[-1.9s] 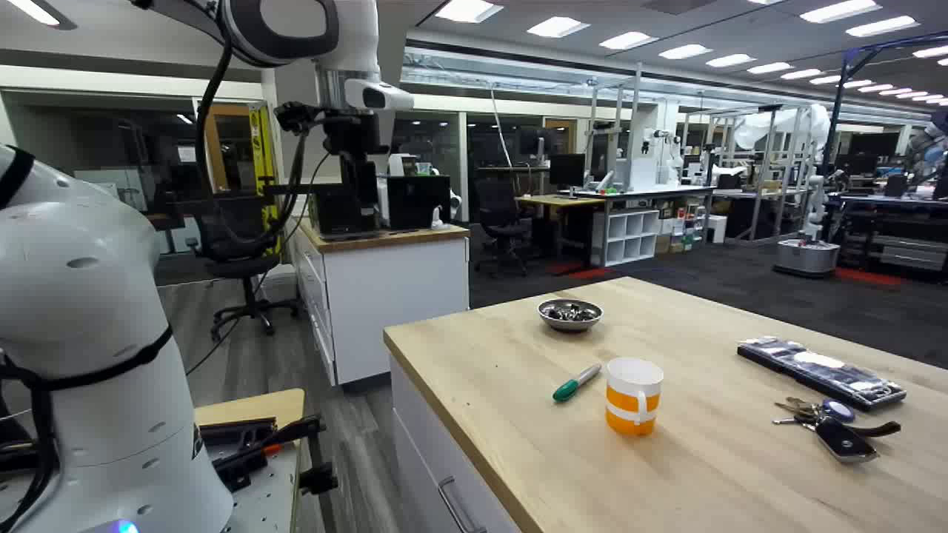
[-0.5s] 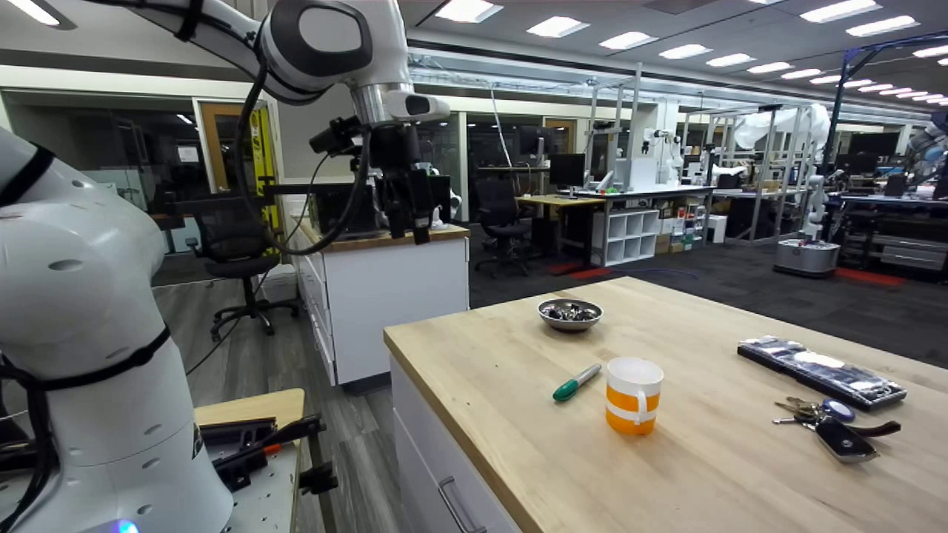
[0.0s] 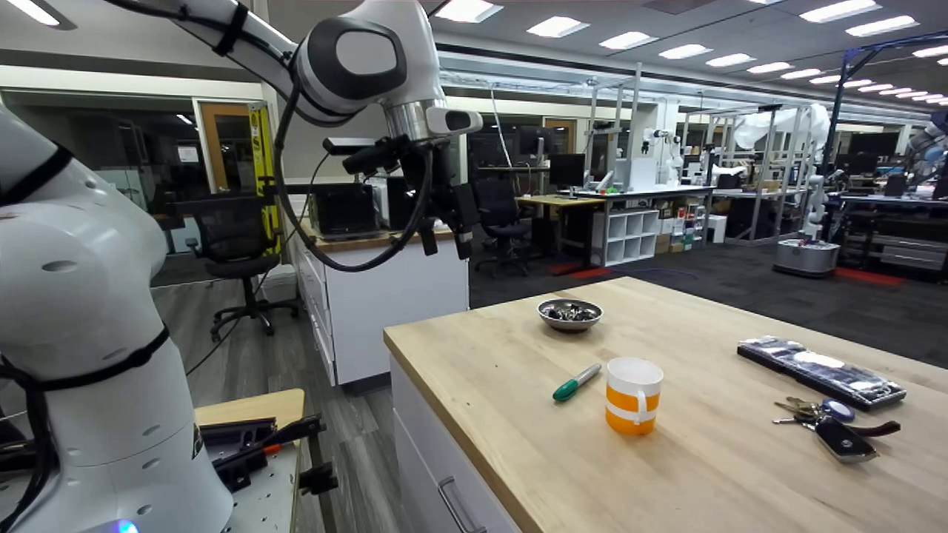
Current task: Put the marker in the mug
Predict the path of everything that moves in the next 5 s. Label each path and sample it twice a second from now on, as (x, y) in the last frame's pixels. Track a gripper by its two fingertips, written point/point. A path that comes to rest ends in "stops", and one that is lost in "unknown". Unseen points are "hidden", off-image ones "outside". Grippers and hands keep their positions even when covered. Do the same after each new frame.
gripper: (466, 256)/(434, 253) (482, 261)/(447, 259) (486, 263)/(450, 261) (518, 285)/(477, 284) (544, 317)/(498, 313) (570, 329)/(521, 324) (584, 346)/(534, 338) (581, 361)/(532, 350) (575, 368)/(528, 354) (574, 381)/(527, 365) (576, 396)/(529, 377)

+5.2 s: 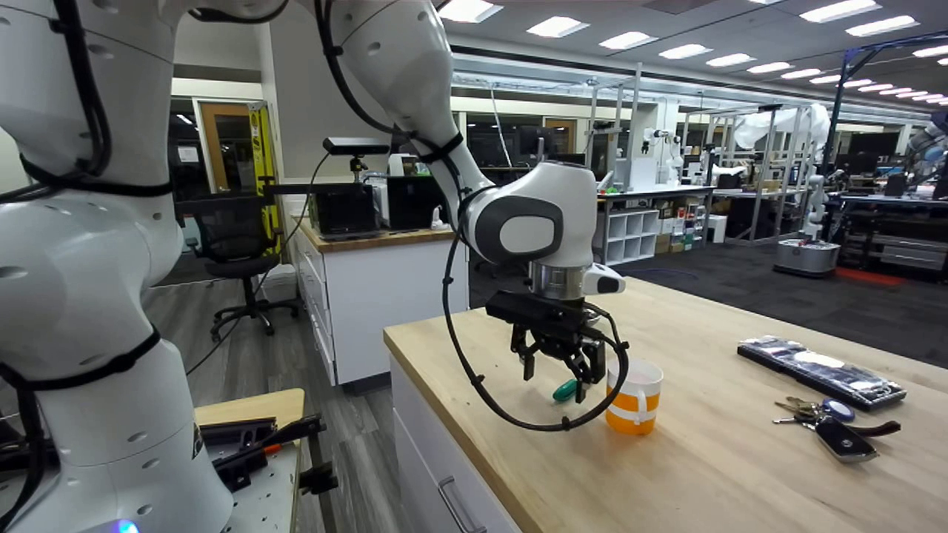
green-capped marker: (578, 382) (578, 382) (578, 382) (573, 356) (569, 330) (563, 310) (568, 309) (582, 321) (598, 337) (622, 346) (629, 359)
gripper: (578, 398)/(531, 379) (576, 401)/(542, 387) (570, 397)/(558, 392) (566, 388)/(555, 383) (565, 345)/(554, 341) (562, 325)/(550, 321) (573, 318)/(559, 314) (588, 320)/(571, 317) (602, 343)/(584, 340) (629, 351)/(610, 349) (641, 357)/(623, 354)

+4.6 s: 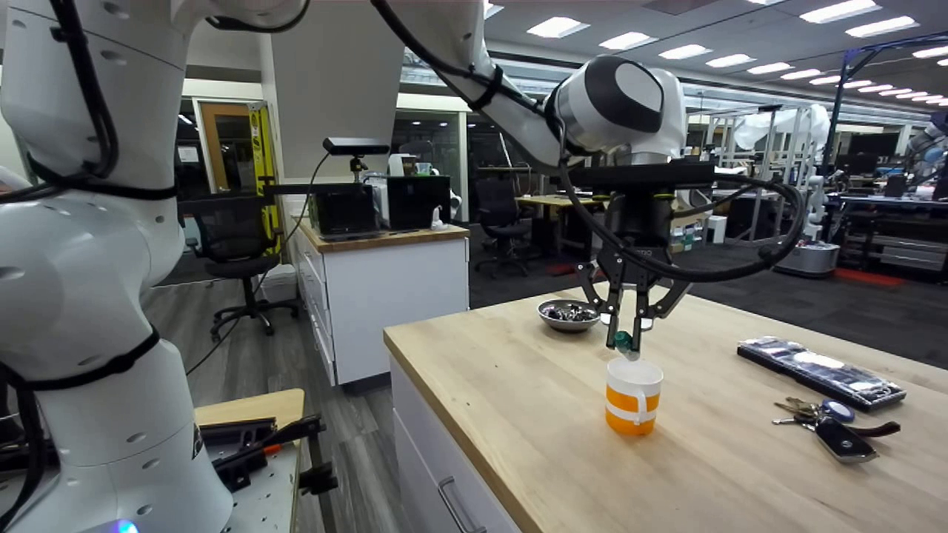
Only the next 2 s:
green-capped marker: (627, 348) (629, 362) (632, 376) (634, 388) (633, 388)
gripper: (634, 352)/(615, 349) (642, 359)/(623, 356) (641, 365)/(623, 362) (656, 358)/(612, 353) (665, 322)/(596, 315)

